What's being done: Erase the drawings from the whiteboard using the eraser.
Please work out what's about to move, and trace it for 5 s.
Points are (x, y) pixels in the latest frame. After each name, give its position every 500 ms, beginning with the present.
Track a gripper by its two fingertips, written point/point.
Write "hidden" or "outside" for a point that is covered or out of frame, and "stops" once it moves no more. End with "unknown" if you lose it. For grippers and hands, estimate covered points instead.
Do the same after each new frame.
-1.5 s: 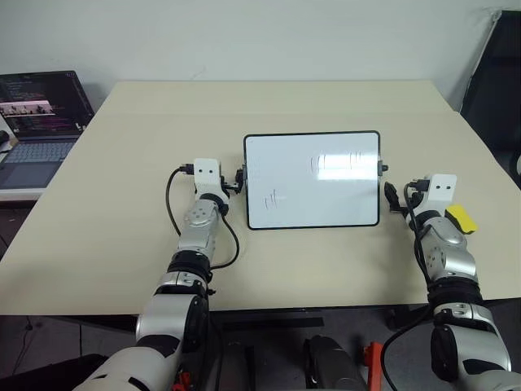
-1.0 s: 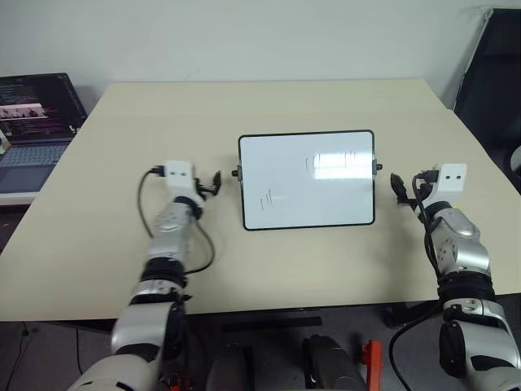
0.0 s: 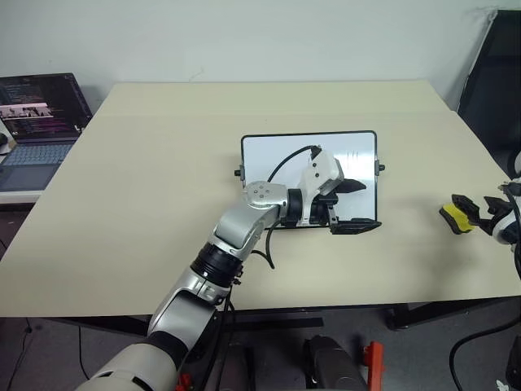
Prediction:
yellow and black eraser: (459, 219) (458, 218) (457, 218) (446, 210) (395, 170) (333, 147) (285, 174) (268, 201) (278, 182) (287, 175) (311, 186)
left gripper: (382, 223)/(367, 187) (378, 229)/(364, 194) (375, 235)/(360, 200) (362, 235)/(347, 201) (306, 219)/(290, 187) (245, 215)/(229, 184) (234, 235)/(219, 204) (235, 237)/(220, 205) (238, 230)/(223, 199) (242, 225)/(225, 194) (250, 197)/(232, 165)
right gripper: (452, 195)/(484, 196) (448, 201)/(474, 202) (444, 207)/(464, 208) (431, 205)/(448, 204) (383, 173)/(398, 164) (322, 157)/(336, 141) (276, 180)/(284, 165) (263, 209)/(268, 192) (272, 189)/(278, 173) (280, 181)/(287, 166) (304, 194)/(310, 177)

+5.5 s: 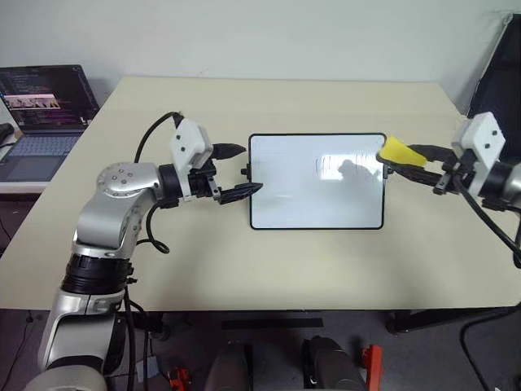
yellow and black eraser: (401, 155) (418, 170) (386, 143) (329, 138) (331, 149) (312, 185) (347, 168) (380, 165) (412, 163) (418, 172) (419, 172)
left gripper: (264, 185)/(247, 149) (269, 192)/(254, 158) (275, 195)/(260, 161) (275, 197)/(260, 165) (272, 201)/(257, 169) (272, 201)/(257, 169) (271, 199)/(256, 166) (269, 196)/(255, 163) stops
right gripper: (388, 165)/(403, 146) (405, 180)/(420, 162) (374, 152)/(388, 134) (318, 145)/(332, 130) (322, 156)/(335, 142) (303, 191)/(313, 177) (338, 174)/(350, 161) (368, 174)/(382, 158) (399, 173)/(414, 155) (405, 182)/(420, 164) (406, 182)/(420, 164)

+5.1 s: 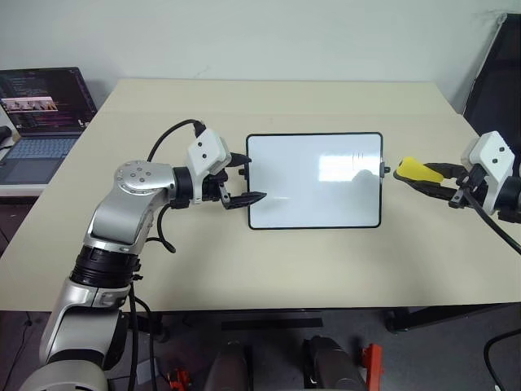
yellow and black eraser: (418, 172) (414, 176) (393, 143) (374, 151) (343, 172) (347, 166) (339, 173) (319, 186) (322, 183) (361, 169) (375, 180)
left gripper: (267, 194)/(252, 160) (269, 194)/(254, 160) (276, 194)/(260, 160) (278, 196)/(263, 164) (278, 196)/(264, 165) (278, 196)/(264, 165) (278, 196)/(264, 165) (278, 196)/(263, 165) (277, 197)/(262, 166) (277, 197)/(262, 166) (284, 199)/(270, 166)
right gripper: (405, 182)/(420, 164) (401, 186)/(416, 169) (382, 153)/(398, 137) (365, 156)/(382, 149) (334, 176)/(350, 167) (338, 171)/(354, 162) (331, 178)/(346, 168) (311, 192)/(325, 180) (313, 188)/(328, 177) (353, 174)/(370, 166) (365, 186)/(382, 175)

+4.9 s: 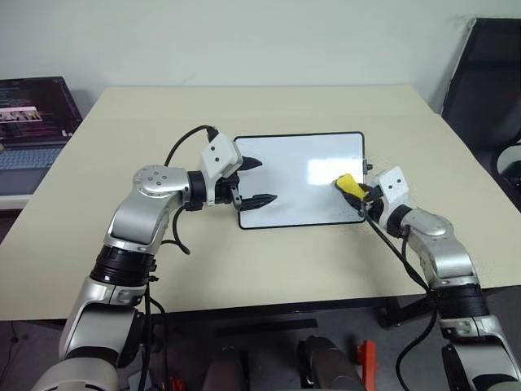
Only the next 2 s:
yellow and black eraser: (350, 188) (450, 165) (451, 195) (450, 202) (452, 205)
left gripper: (278, 195)/(263, 164) (310, 210)/(296, 176) (336, 216)/(320, 181) (321, 202)/(303, 171) (242, 126)/(208, 112)
right gripper: (342, 194)/(357, 182) (437, 168)/(457, 161) (440, 199)/(459, 191) (433, 198)/(455, 189) (416, 169)/(447, 165)

